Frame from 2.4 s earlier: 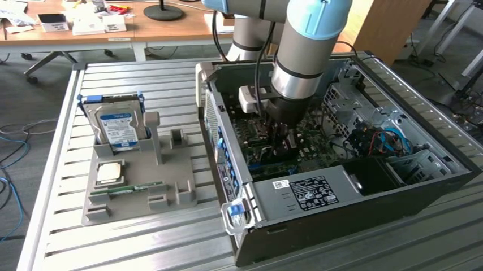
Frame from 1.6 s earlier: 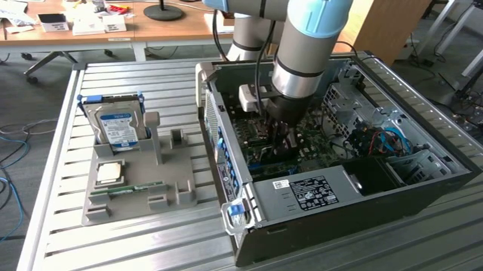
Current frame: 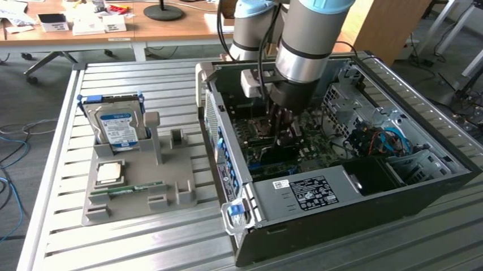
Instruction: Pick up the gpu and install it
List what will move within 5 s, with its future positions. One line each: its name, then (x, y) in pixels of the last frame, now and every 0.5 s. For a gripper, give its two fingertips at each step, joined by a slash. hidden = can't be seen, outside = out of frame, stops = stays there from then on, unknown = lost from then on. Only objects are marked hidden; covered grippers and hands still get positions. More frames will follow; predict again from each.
gripper: (272, 137)/(277, 148) (273, 134)/(278, 145) (274, 132)/(279, 143) (274, 131)/(279, 142) (274, 130)/(279, 141) (275, 128)/(280, 139) (276, 125)/(281, 137) (276, 125)/(281, 136) (276, 125)/(281, 136) (276, 125)/(281, 136) (277, 129)/(279, 133)

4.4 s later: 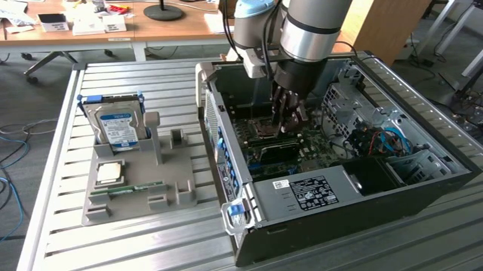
gripper: (276, 125)/(281, 136) (277, 129)/(279, 133) (278, 131)/(278, 131) (278, 131)/(278, 131) (277, 131)/(277, 131) (274, 132)/(274, 133) (274, 134)/(274, 134) stops

